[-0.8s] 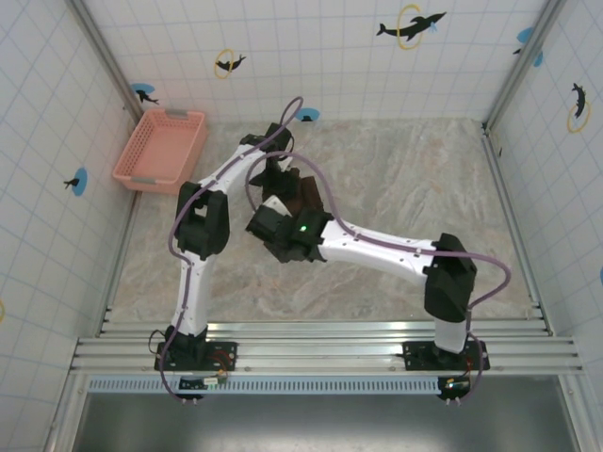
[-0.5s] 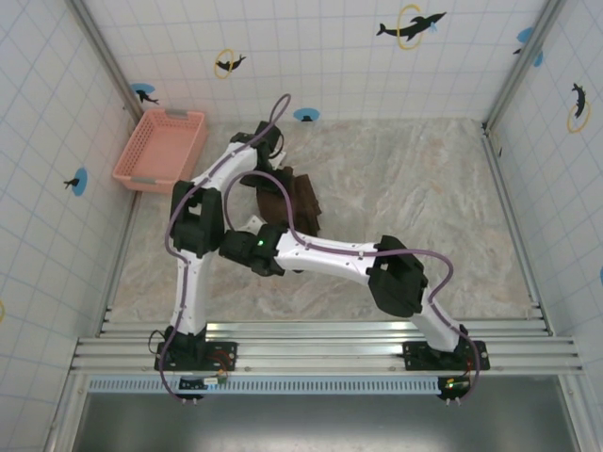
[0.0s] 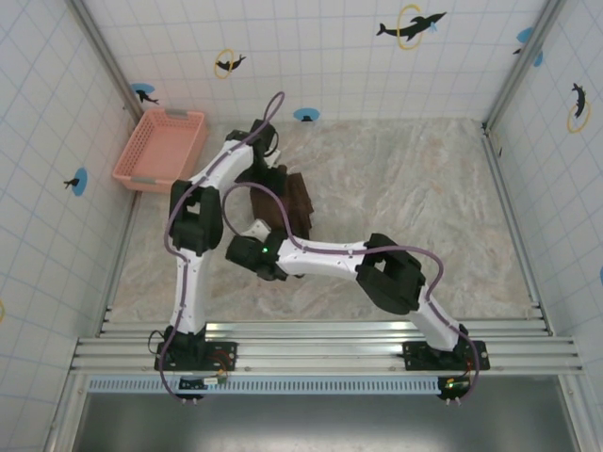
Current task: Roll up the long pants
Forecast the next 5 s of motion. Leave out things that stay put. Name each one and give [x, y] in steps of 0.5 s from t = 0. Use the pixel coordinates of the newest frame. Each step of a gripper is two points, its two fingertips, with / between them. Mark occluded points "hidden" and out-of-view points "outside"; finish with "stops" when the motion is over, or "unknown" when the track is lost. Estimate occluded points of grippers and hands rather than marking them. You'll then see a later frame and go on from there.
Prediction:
brown long pants: [282, 202] [289, 209] [293, 206] [296, 203] [297, 198] [289, 194] [284, 197] [277, 200] [280, 203] [271, 196] [213, 154]
robot's left gripper: [252, 187]/[279, 195] [263, 191]/[289, 199] [263, 193]/[289, 199] [266, 195]/[291, 199] [259, 196]/[285, 196] [237, 182]/[264, 181] [247, 191]/[273, 191] [264, 196]/[289, 195] [278, 201]/[293, 204] [279, 199]/[287, 201] [208, 148]/[218, 147]
robot's right gripper: [278, 252]/[296, 233] [295, 270]/[309, 248] [262, 246]/[279, 226] [273, 238]/[286, 222] [299, 230]/[307, 224] [292, 231]/[299, 228] [277, 232]/[281, 233] [271, 234]/[274, 236] [272, 234]/[275, 237] [286, 237]/[296, 245] [313, 249]/[329, 251]

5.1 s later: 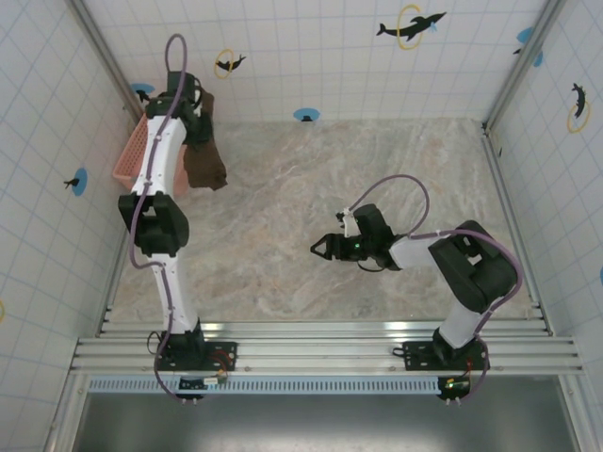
brown long pants: [202, 146] [169, 122] [160, 131] [162, 143] [160, 150] [162, 153] [163, 154] stops
pink plastic basket: [161, 151] [161, 151] [161, 151] [163, 151] [165, 155] [168, 156] [170, 159] stops
robot's left gripper: [197, 137]/[207, 136] [163, 114]/[173, 111] [154, 123]/[163, 119] [158, 139]/[167, 136] [155, 159]/[181, 147] [161, 165]/[187, 152] [162, 173]/[188, 161] [141, 155]/[175, 146] [200, 206]/[230, 211] [213, 207]/[242, 218] [211, 204]/[241, 215]
robot's right gripper: [312, 249]/[329, 251] [303, 253]/[320, 252] [286, 251]/[302, 250] [279, 252]/[295, 250] [274, 255]/[291, 253] [271, 259]/[288, 256] [267, 257]/[288, 252] [281, 208]/[305, 201] [396, 207]/[431, 206] [416, 226]/[450, 225] [401, 210]/[433, 205]

